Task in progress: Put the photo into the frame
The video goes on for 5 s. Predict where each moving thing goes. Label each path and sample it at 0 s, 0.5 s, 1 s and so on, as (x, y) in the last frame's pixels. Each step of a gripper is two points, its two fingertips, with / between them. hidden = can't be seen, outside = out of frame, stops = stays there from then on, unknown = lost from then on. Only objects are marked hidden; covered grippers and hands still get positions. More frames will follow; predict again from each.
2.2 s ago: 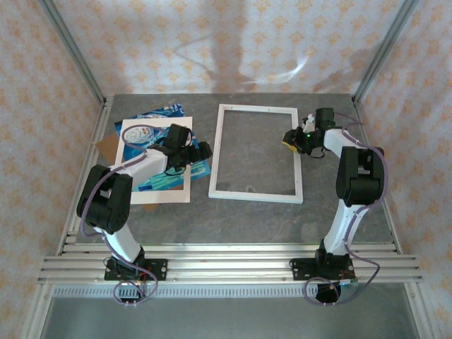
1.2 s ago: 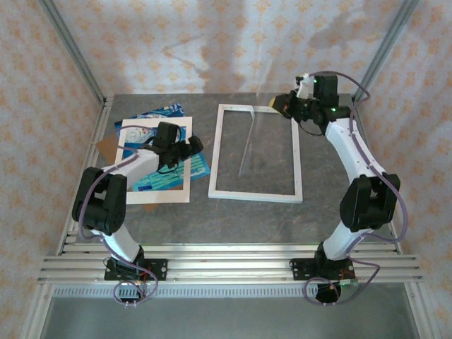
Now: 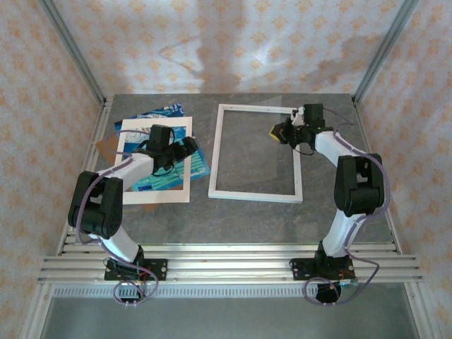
clear plastic sheet: (249, 140) (252, 144) (255, 148) (255, 145) (254, 143) (253, 144) (254, 147) (256, 150) (257, 150) (263, 150) (265, 150)
robot's left gripper: (176, 159)/(194, 147) (180, 161)/(198, 149) (181, 159)/(199, 147) (182, 158)/(200, 147) (182, 158)/(200, 147) (183, 159)/(201, 147) (183, 159)/(202, 147) (187, 160)/(205, 149) (200, 168)/(219, 159) (220, 176)/(238, 167) (207, 160)/(226, 149)
robot's right gripper: (270, 133)/(270, 133) (282, 142)/(283, 142) (282, 142)/(282, 142) (281, 137)/(281, 137) (280, 133)/(280, 133) (278, 134)/(278, 134) (277, 134)/(283, 139) (290, 143)/(304, 151) (305, 141)/(323, 152) (296, 134)/(314, 147) (277, 154)/(294, 163)

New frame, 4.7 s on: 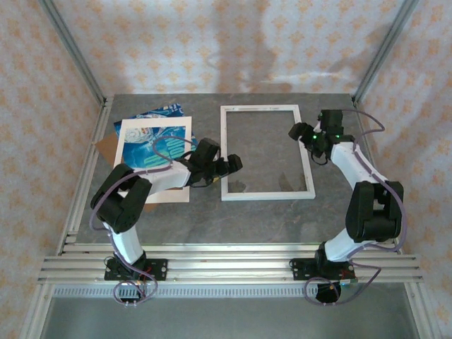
robot's left gripper: (220, 174)/(239, 165) (196, 156)/(214, 145) (193, 160)/(212, 149) (175, 155)/(193, 142) (153, 166)/(170, 151) (152, 188)/(169, 173) (157, 193)/(174, 178) (167, 192)/(184, 178) (167, 191)/(184, 177) (176, 190)/(191, 176) (167, 184)/(183, 170)
robot's right gripper: (293, 134)/(308, 145) (278, 165)/(296, 175) (277, 166)/(294, 177) (275, 155)/(293, 165) (230, 153)/(244, 158) (196, 181)/(204, 182) (190, 181)/(195, 182) (188, 180)/(193, 182) (188, 177)/(199, 181) (195, 178)/(202, 181) (203, 175)/(210, 177)

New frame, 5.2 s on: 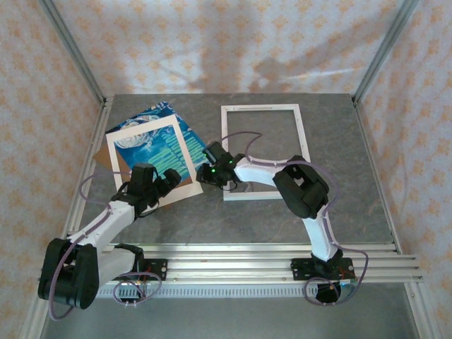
cream mat border: (153, 162) (152, 162) (152, 162) (152, 161) (157, 165) (158, 165) (158, 164) (158, 163) (159, 161) (191, 152) (234, 150)
robot's left gripper: (160, 193)/(177, 177) (162, 197)/(179, 182) (163, 197)/(179, 182) (165, 197)/(181, 182) (160, 197)/(176, 181) (161, 201)/(178, 185) (161, 200)/(178, 185) (161, 200)/(178, 185) (160, 197)/(177, 181) (163, 174)/(180, 159) (179, 171)/(196, 158)
robot's right gripper: (200, 179)/(207, 180) (196, 185)/(204, 186) (194, 178)/(200, 181) (194, 169)/(201, 172) (199, 166)/(208, 168) (195, 170)/(204, 169) (195, 168)/(203, 170) (191, 166)/(198, 169) (195, 166)/(195, 166) (222, 148)/(222, 148) (273, 149)/(273, 149)

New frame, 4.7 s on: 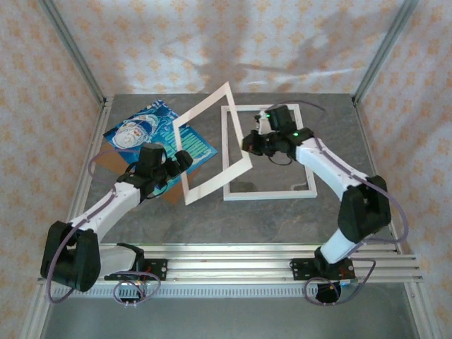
cream mat border: (210, 146) (249, 152) (259, 152) (263, 148) (269, 142) (270, 146) (267, 150) (267, 149) stops
robot's left gripper: (171, 173)/(189, 159) (180, 172)/(197, 159) (184, 170)/(202, 157) (184, 170)/(202, 157) (186, 170)/(203, 157) (186, 170)/(204, 158) (189, 170)/(206, 157) stops
robot's right gripper: (242, 147)/(242, 147) (284, 157)/(284, 157) (302, 160)/(302, 160) (303, 155)/(303, 155) (297, 148)/(297, 148) (293, 148)/(293, 148) (297, 158)/(297, 158) (302, 158)/(302, 158) (299, 152)/(300, 152) (301, 153)/(301, 153) (296, 151)/(296, 151)

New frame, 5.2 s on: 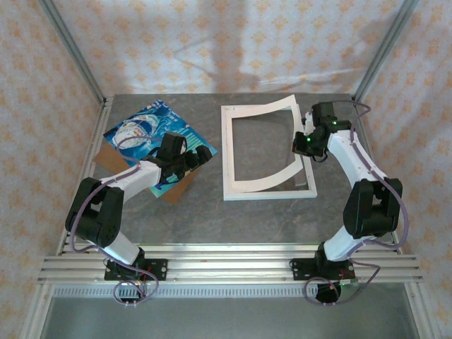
blue photo with white back: (160, 144) (160, 144) (160, 144) (160, 144) (159, 146) (158, 150) (158, 150) (159, 150) (160, 149) (158, 149) (168, 149)
robot's left gripper: (191, 168)/(209, 156) (191, 169)/(209, 157) (187, 166)/(205, 154) (164, 170)/(179, 154) (166, 173)/(181, 157) (159, 184)/(176, 169) (159, 184)/(176, 169) (159, 184)/(176, 169) (159, 184)/(177, 170) (160, 184)/(177, 170) (162, 183)/(181, 171)
robot's right gripper: (295, 150)/(296, 151) (290, 152)/(308, 157) (293, 148)/(317, 155) (234, 147)/(252, 151) (203, 141)/(216, 143) (201, 152)/(213, 153) (203, 158)/(214, 159) (199, 160)/(209, 162) (195, 153)/(203, 157) (189, 143)/(195, 147) (205, 154)/(205, 154)

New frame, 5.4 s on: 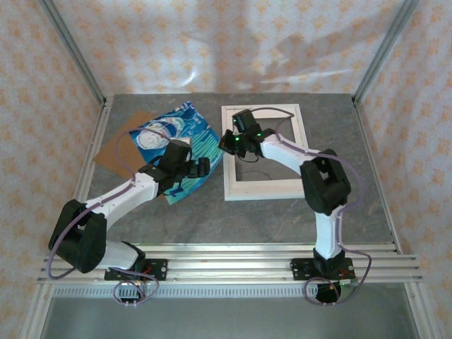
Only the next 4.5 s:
blue photo with white back: (179, 149) (193, 150) (194, 150) (196, 149) (206, 136) (237, 91) (231, 125) (223, 138) (220, 140) (218, 143)
robot's left gripper: (181, 164)/(205, 163) (207, 168)/(227, 178) (213, 165)/(224, 172) (223, 171)/(223, 171) (229, 152)/(229, 152) (227, 80)/(228, 80) (208, 137)/(208, 137) (201, 148)/(201, 148) (199, 151)/(199, 151) (194, 156)/(195, 155)
robot's right gripper: (220, 147)/(220, 147) (233, 152)/(233, 152) (234, 151)/(234, 151) (233, 150)/(235, 152) (257, 111)/(276, 123) (281, 127)/(300, 141) (272, 136)/(286, 152) (254, 149)/(264, 165) (245, 150)/(252, 166) (249, 150)/(249, 150)

